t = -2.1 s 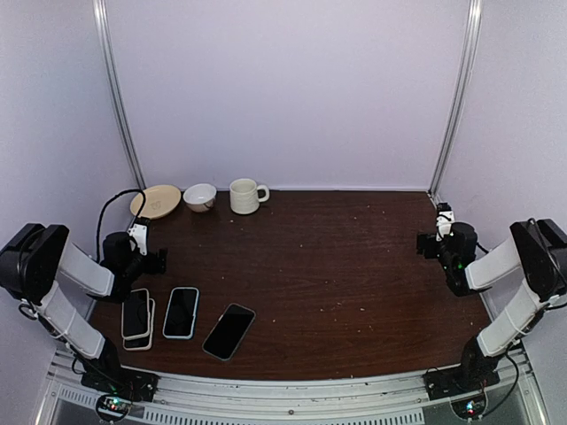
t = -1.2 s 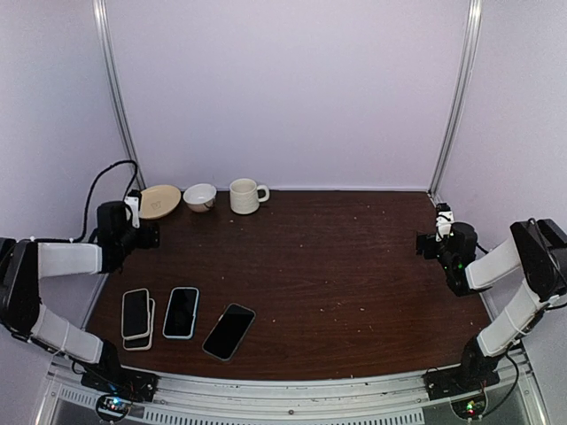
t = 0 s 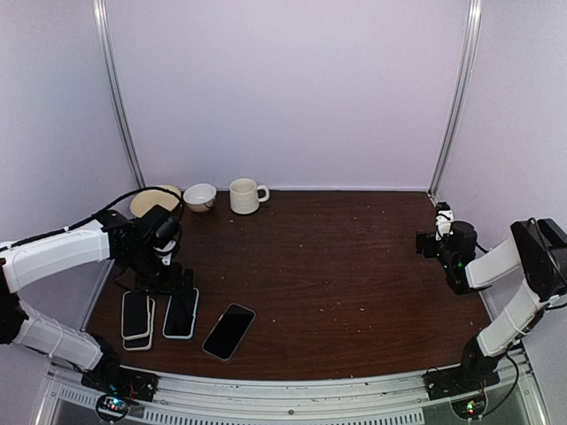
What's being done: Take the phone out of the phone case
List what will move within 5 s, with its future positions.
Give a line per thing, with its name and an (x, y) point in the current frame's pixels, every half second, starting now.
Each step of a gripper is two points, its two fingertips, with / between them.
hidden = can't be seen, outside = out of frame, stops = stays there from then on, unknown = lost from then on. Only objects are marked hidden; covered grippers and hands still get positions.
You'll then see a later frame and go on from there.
black-screened phone with purple edge: (181, 313) (181, 313) (181, 312) (183, 308) (199, 279) (240, 265) (276, 268) (281, 272) (287, 276) (293, 279) (296, 271)
light blue phone case: (181, 313) (181, 313) (181, 313) (183, 309) (199, 280) (241, 266) (277, 269) (282, 273) (288, 278) (294, 281) (297, 273)
robot's left gripper: (158, 294)/(192, 295) (160, 316)/(194, 318) (164, 322)/(197, 323) (168, 318)/(195, 320) (179, 286)/(205, 291) (224, 264)/(246, 277) (262, 271)/(279, 289) (275, 275)/(290, 295) (277, 279)/(292, 301) stops
robot's right gripper: (418, 231)/(447, 229) (418, 231)/(447, 229) (418, 231)/(447, 229) (420, 228)/(449, 227) (434, 192)/(464, 199) (397, 215)/(422, 227) (346, 252)/(369, 264) (313, 266)/(332, 277) (308, 263)/(318, 269) (305, 268)/(310, 271) (306, 270)/(308, 271)

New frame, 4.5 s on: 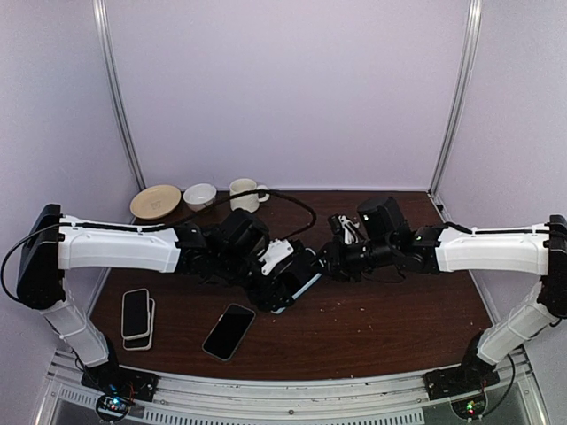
black-screened phone with purple edge: (292, 280) (295, 272) (299, 264) (298, 275) (295, 286) (290, 297) (286, 308) (282, 314) (279, 320) (277, 322) (275, 325)
light blue phone case: (293, 282) (296, 273) (299, 265) (298, 275) (295, 285) (290, 295) (285, 306) (281, 311) (277, 316) (275, 318) (273, 321)
robot's left gripper: (278, 280)/(292, 302) (277, 279)/(292, 302) (255, 242)/(276, 276) (232, 262)/(239, 305) (245, 288)/(238, 327) (249, 307)/(239, 336) (252, 322)/(241, 347) (250, 330)/(241, 348) (252, 328)/(243, 346) (250, 332)/(242, 346) (245, 339)/(240, 348)
robot's right gripper: (305, 268)/(310, 271) (306, 270)/(308, 271) (314, 255)/(315, 255) (314, 255)/(315, 254) (312, 278)/(312, 276) (312, 295)/(311, 292) (303, 298)/(301, 294) (298, 305)/(297, 302) (294, 308)/(292, 305) (293, 309)/(291, 305) (290, 313)/(288, 310)

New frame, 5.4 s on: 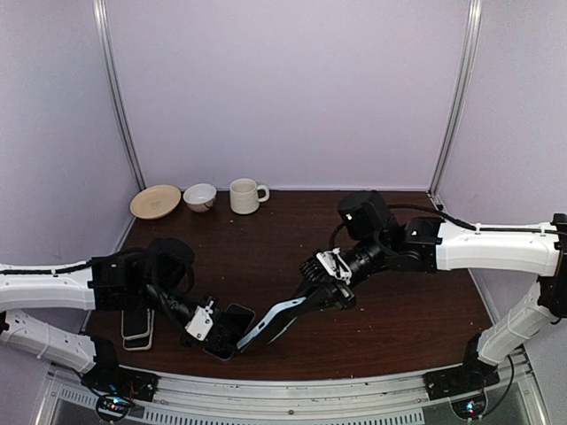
black-screened phone with purple edge: (274, 325) (280, 323) (283, 322) (278, 322) (275, 322) (275, 325) (279, 326) (287, 318) (286, 276) (288, 274) (289, 280)
light blue phone case: (272, 321) (278, 319) (282, 317) (276, 317) (273, 317) (272, 320) (276, 320) (285, 315) (285, 273) (288, 269) (289, 276)
robot's left gripper: (246, 335)/(238, 349) (244, 307)/(235, 330) (245, 322)/(235, 343) (247, 322)/(237, 344) (243, 333)/(238, 341) (241, 330)/(238, 337) (242, 307)/(234, 330) (239, 267)/(236, 313) (265, 244)/(267, 280) (287, 265)/(287, 279) (295, 274)/(295, 280)
robot's right gripper: (288, 315)/(286, 312) (302, 312)/(300, 308) (298, 311)/(297, 307) (292, 310)/(290, 307) (289, 314)/(287, 310) (285, 316)/(283, 313) (291, 331)/(288, 328) (295, 315)/(293, 311) (295, 274)/(295, 271) (298, 269)/(299, 265) (310, 283)/(308, 253)

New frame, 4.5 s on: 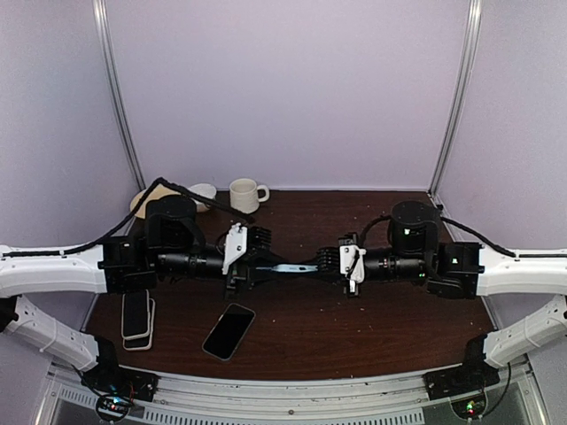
black-screened phone with purple edge: (288, 274) (289, 280) (290, 285) (290, 281) (290, 278) (289, 277) (288, 276) (289, 276) (293, 275) (318, 221) (335, 187)
light blue phone case: (288, 269) (289, 276) (291, 282) (291, 277) (290, 275) (289, 274) (288, 273) (290, 272) (294, 270) (321, 219) (336, 186)
robot's left gripper: (288, 266)/(288, 278) (295, 274)/(295, 280) (291, 279)/(290, 284) (289, 275)/(288, 280) (289, 269)/(289, 274) (288, 266)/(288, 272) (285, 268)/(285, 274) (286, 272)/(286, 278) (283, 239)/(284, 293) (231, 196)/(255, 234) (238, 196)/(251, 215)
robot's right gripper: (299, 269)/(299, 266) (311, 284)/(309, 253) (314, 292)/(311, 266) (305, 289)/(305, 265) (302, 277)/(303, 267) (298, 276)/(300, 260) (294, 274)/(296, 265) (293, 275)/(293, 273) (306, 275)/(307, 273) (337, 220)/(339, 218) (359, 185)/(361, 184)

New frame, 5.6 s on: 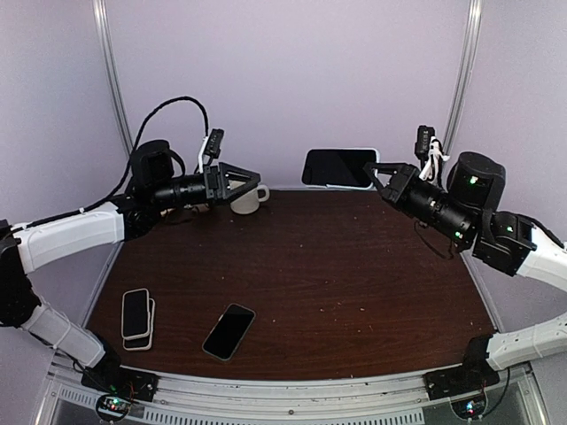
black-screened phone with purple edge: (339, 168) (331, 159) (319, 151) (314, 150) (312, 151) (310, 152) (308, 153) (307, 153) (306, 151) (302, 154) (305, 167)
light blue phone case: (341, 168) (333, 161) (320, 152) (315, 152) (313, 153) (311, 154) (309, 155) (308, 155) (307, 152) (303, 156) (306, 168)
robot's left gripper: (256, 183)/(259, 178) (262, 186)/(264, 172) (270, 184)/(269, 168) (270, 183)/(270, 167) (271, 184)/(271, 167) (270, 185)/(271, 170) (265, 184)/(268, 169) (265, 183)/(267, 168) (268, 183)/(271, 169) (267, 184)/(272, 173) (257, 191)/(269, 185)
robot's right gripper: (367, 168)/(368, 169) (358, 160)/(359, 161) (348, 153)/(348, 154) (343, 155)/(344, 156) (341, 156)/(342, 157) (339, 156)/(340, 157) (338, 157)/(338, 159) (337, 159)/(338, 160) (333, 156)/(334, 158) (327, 156)/(327, 158) (329, 166)/(330, 167)

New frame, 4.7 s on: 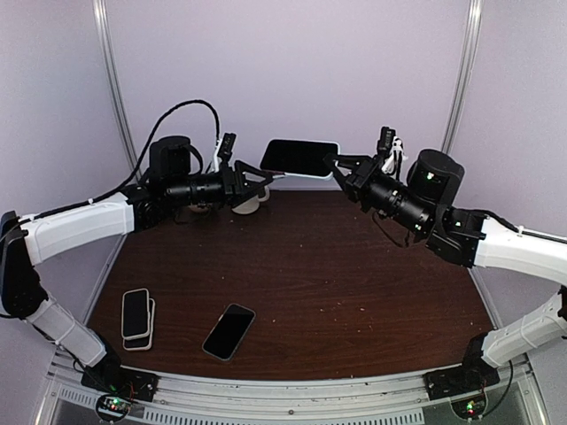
black-screened phone with purple edge: (299, 158) (310, 175) (309, 207) (292, 234) (277, 256) (274, 261) (269, 265) (268, 266) (264, 268) (260, 272) (262, 279)
light blue phone case: (300, 159) (311, 176) (311, 206) (292, 231) (277, 250) (275, 256) (271, 259) (270, 261) (265, 264) (263, 268) (266, 274)
robot's left gripper: (264, 188)/(272, 179) (240, 193)/(254, 191) (222, 201)/(231, 228) (236, 249)/(232, 273) (235, 251)/(232, 274) (238, 256)/(236, 272) (243, 259)/(240, 277) (242, 265)/(241, 269) (238, 265)/(238, 270) (243, 271)/(242, 276) (246, 272)/(245, 277)
robot's right gripper: (325, 161)/(325, 162) (340, 175)/(341, 176) (334, 207)/(335, 207) (314, 242)/(314, 240) (306, 252)/(306, 250) (302, 257)/(302, 254) (297, 262)/(297, 259) (294, 262)/(294, 260) (298, 277)/(305, 243) (287, 278)/(298, 245) (253, 275)/(267, 250)

